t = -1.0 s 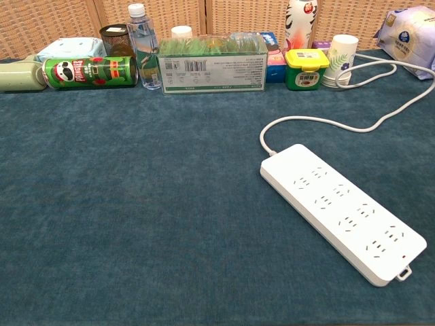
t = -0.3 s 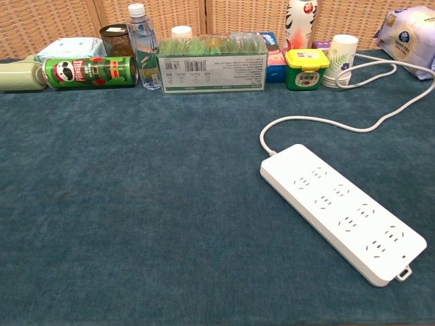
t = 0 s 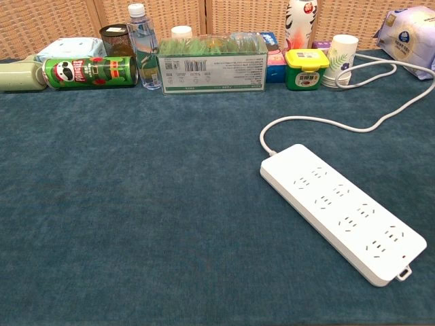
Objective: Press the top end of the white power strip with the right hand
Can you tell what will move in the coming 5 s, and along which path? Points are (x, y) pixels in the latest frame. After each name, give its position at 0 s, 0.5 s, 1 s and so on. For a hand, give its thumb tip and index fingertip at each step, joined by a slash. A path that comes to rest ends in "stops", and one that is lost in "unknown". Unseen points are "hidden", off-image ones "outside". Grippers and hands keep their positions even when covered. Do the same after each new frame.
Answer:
silver five-fingered robot hand: outside (421, 116)/(368, 108) (338, 137)/(300, 137) (317, 156)/(287, 158) (318, 158)/(291, 161) (321, 160)/(296, 165) (315, 158)/(295, 166) (312, 160)/(292, 167) (325, 96)/(293, 98) (415, 149)/(379, 77) outside

